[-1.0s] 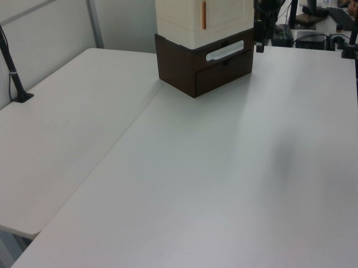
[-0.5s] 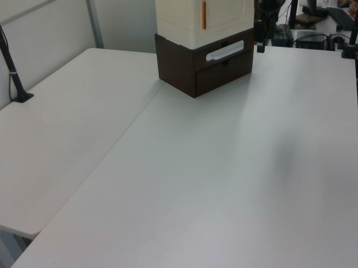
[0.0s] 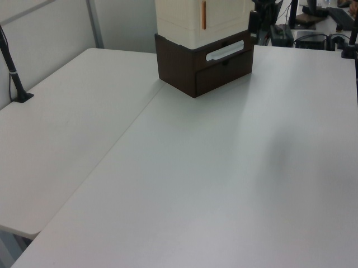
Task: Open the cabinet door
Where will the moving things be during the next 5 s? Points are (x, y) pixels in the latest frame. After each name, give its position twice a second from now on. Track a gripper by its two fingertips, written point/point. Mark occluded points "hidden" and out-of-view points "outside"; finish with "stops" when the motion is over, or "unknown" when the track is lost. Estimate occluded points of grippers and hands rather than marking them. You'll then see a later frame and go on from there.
cream cabinet door with orange handle: (225, 9) (225, 9) (225, 9) (225, 9) (225, 9) (225, 9) (225, 9) (231, 11) stops
gripper: (264, 31)/(254, 43) (243, 12)/(227, 20) (226, 11)/(209, 15) (216, 5)/(199, 10) (210, 11)/(198, 14) (206, 13)/(200, 14) (205, 14)/(202, 15) (226, 24)/(219, 26) (241, 20)/(224, 27) outside outside

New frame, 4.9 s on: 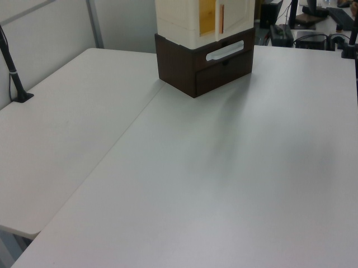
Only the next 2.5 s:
cream cabinet door with orange handle: (233, 12) (233, 12) (243, 13) (256, 13) (265, 12) (269, 11)
gripper: outside outside outside/(211, 6) (249, 2)/(237, 13) (263, 6)/(250, 15) (257, 20)/(245, 29)

